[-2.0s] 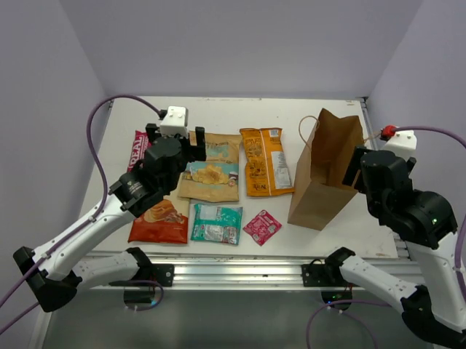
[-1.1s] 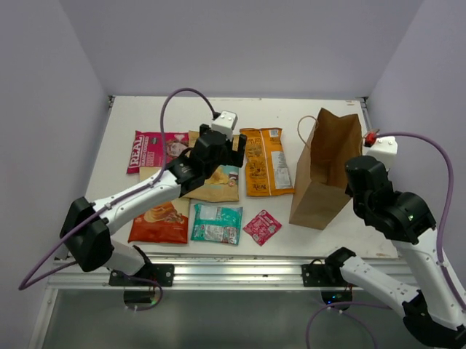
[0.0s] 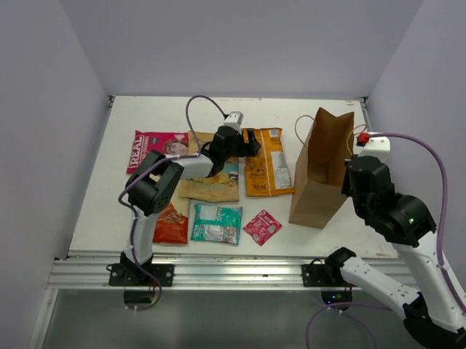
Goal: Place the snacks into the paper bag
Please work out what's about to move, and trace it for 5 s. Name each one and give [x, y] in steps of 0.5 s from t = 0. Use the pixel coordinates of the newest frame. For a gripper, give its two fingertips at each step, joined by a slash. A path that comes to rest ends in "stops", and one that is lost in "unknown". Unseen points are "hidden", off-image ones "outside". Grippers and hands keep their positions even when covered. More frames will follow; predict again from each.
orange snack bag: [267, 162] [266, 161] [274, 132] [292, 74] [306, 60] [334, 82] [342, 78] [337, 58] [342, 62] [352, 110] [360, 137]
robot's left gripper: [242, 144]/[259, 145] [256, 146]/[257, 146] [252, 125]/[252, 125] [296, 44]/[296, 44] [315, 51]/[315, 51] [335, 65]/[335, 65] [341, 63]/[341, 63] [336, 46]/[336, 46] [340, 49]/[340, 49] [357, 100]/[357, 100] [365, 132]/[365, 132]
robot's right gripper: [351, 172]/[351, 172] [350, 172]/[350, 172] [348, 172]/[348, 172] [344, 171]/[344, 171] [343, 171]/[343, 171] [342, 171]/[342, 171] [341, 171]/[341, 171] [341, 171]/[341, 171] [340, 172]/[340, 172] [343, 173]/[343, 173] [347, 176]/[347, 176]

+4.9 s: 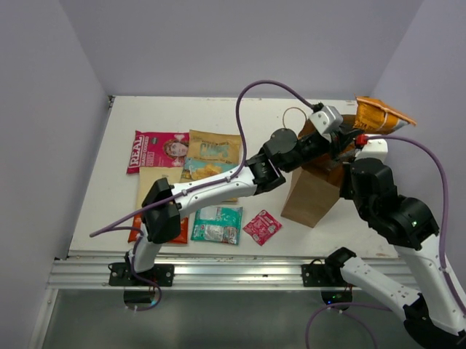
orange snack bag: [360, 135] [360, 145] [349, 145] [325, 156] [309, 160] [305, 157] stops
tan and teal chip bag: [210, 167] [210, 167] [210, 167] [210, 167] [210, 167] [210, 167] [210, 166] [200, 151] [240, 79] [302, 64] [341, 79]
brown paper bag: [320, 169] [320, 169] [317, 169] [313, 169] [309, 167] stops
robot's left gripper: [363, 127]/[363, 127] [367, 140]/[367, 140] [348, 143]/[349, 144] [311, 109]/[331, 129] [207, 101]/[234, 103] [178, 138]/[201, 136] [184, 151]/[203, 149] [196, 145]/[196, 145] [221, 46]/[221, 46] [300, 32]/[300, 32] [333, 53]/[333, 53]
robot's right gripper: [346, 175]/[346, 175] [346, 176]/[346, 176] [345, 176]/[345, 176] [340, 172]/[340, 172] [330, 161]/[330, 161] [333, 161]/[333, 161] [333, 161]/[333, 161] [334, 161]/[334, 161] stops

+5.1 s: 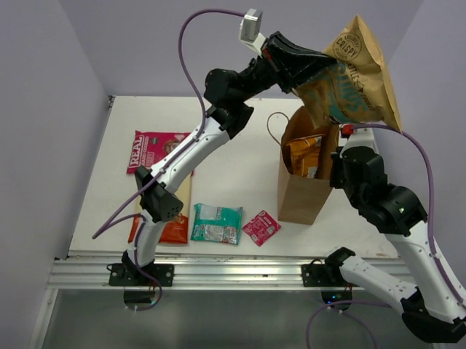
orange snack bag: [304, 160] [305, 163] [307, 166] [305, 166] [298, 165] [291, 167] stops
tan and teal chip bag: [347, 82] [345, 119] [329, 147] [322, 147] [313, 143] [310, 155] [309, 156] [306, 156] stops
cream and red cassava chips bag: [162, 205] [162, 205] [162, 205] [162, 205] [162, 205] [162, 205] [162, 205] [162, 205] [162, 205] [161, 189] [218, 107]
brown paper bag: [307, 165] [309, 168] [310, 170] [307, 171] [302, 173] [300, 174] stops
robot's left gripper: [335, 56]/[335, 56] [345, 118]/[345, 118] [331, 149]/[331, 149] [314, 152]/[314, 152] [298, 119]/[299, 119] [257, 98]/[272, 103] [186, 161]/[208, 159] [135, 169]/[155, 160] [136, 194]/[154, 185] [150, 183]/[150, 183] [191, 49]/[191, 49]
robot's right gripper: [335, 165]/[335, 165] [337, 170]/[337, 170] [340, 173]/[340, 173] [339, 172]/[339, 172] [337, 171]/[337, 171] [336, 171]/[336, 171] [335, 170]/[335, 170] [328, 166]/[328, 166] [324, 164]/[324, 164] stops

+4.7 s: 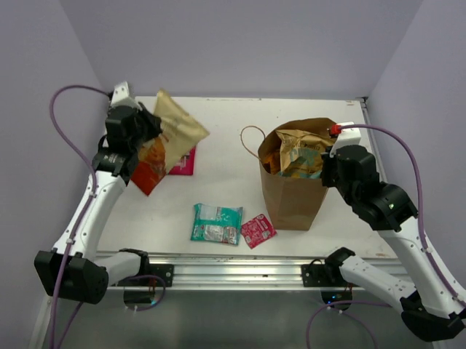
tan and teal chip bag: [303, 157] [303, 157] [305, 159] [306, 161] [307, 170] [307, 175] hidden hidden [306, 176] stops
cream and red cassava chips bag: [162, 141] [267, 77] [301, 98] [325, 124] [317, 142] [310, 151] [309, 156] stops
robot's left gripper: [159, 119]/[159, 119] [270, 49]/[270, 49] [331, 65]/[331, 65] [313, 116]/[313, 116] [305, 147]/[305, 147] [292, 147]/[292, 147] [294, 161]/[300, 163] [265, 100]/[282, 107] [129, 133]/[148, 122] [129, 166]/[143, 149] [134, 162]/[135, 162]
robot's right gripper: [324, 164]/[324, 164] [324, 164]/[324, 164] [328, 166]/[328, 166] [331, 169]/[331, 169] [331, 171]/[331, 171] [329, 170]/[329, 170] stops

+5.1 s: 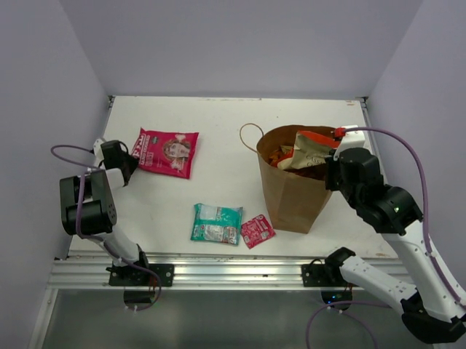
orange snack bag: [290, 167] [285, 169] [280, 168] hidden hidden hidden [279, 167] stops
cream and red cassava chips bag: [307, 154] [302, 149] [296, 148] [296, 149] [298, 147] [298, 144] stops
pink REAL crisps bag: [165, 153] [163, 145] [185, 83] [244, 98] [274, 128] [289, 142] [303, 157] stops
brown paper bag: [296, 177] [292, 176] [287, 173] stops
robot's left gripper: [135, 160]/[135, 160] [134, 143]/[134, 143] [169, 67]/[169, 67] [219, 36]/[219, 36] [283, 82]/[283, 82] [315, 109]/[315, 109] [304, 138]/[304, 138] [292, 136]/[294, 138] [176, 102]/[200, 99] [175, 200]/[198, 195] [186, 219]/[205, 216]
robot's right gripper: [327, 168]/[327, 168] [309, 158]/[309, 158] [308, 154]/[308, 154] [315, 158]/[315, 158] [319, 160]/[319, 160] [321, 162]/[321, 162] stops

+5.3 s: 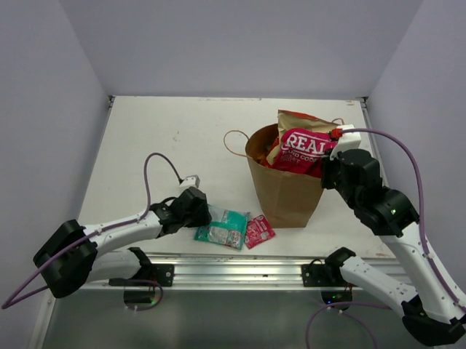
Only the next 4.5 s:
teal snack packet: [222, 227] [232, 207] [257, 119] [270, 113] [267, 128] [268, 137] [277, 133] [277, 132] [273, 144] [270, 147]
robot's left gripper: [199, 218]/[210, 217] [222, 190]/[222, 190] [239, 102]/[239, 102] [269, 116]/[269, 116] [268, 122]/[268, 122] [269, 129]/[269, 129] [285, 114]/[285, 114] [283, 126]/[283, 126] [276, 135]/[276, 135] [263, 120]/[285, 134]

